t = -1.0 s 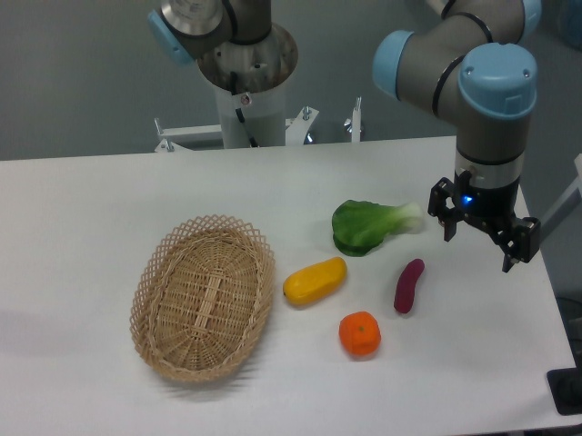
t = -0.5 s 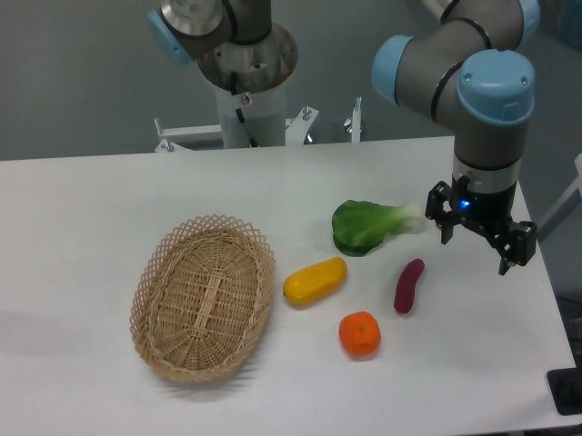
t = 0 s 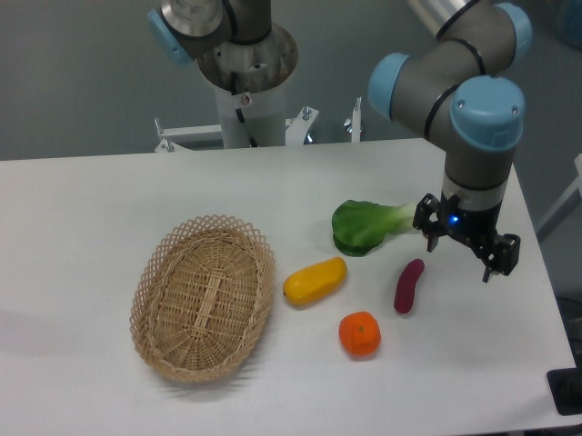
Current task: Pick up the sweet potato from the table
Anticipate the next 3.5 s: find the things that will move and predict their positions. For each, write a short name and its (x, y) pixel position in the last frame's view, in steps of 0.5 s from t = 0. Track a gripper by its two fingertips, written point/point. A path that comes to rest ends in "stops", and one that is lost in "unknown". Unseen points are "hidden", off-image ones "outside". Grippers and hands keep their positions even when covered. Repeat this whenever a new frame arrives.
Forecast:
purple sweet potato: (408, 285) (408, 285) (408, 285) (408, 285) (410, 289) (427, 288) (426, 273) (415, 263)
gripper: (487, 274)/(435, 247) (463, 290)/(417, 263) (444, 292)/(398, 271) (433, 294)/(389, 274) (416, 291)/(407, 287) (445, 291)/(436, 286) (430, 268)/(419, 263) (419, 264)/(407, 259)

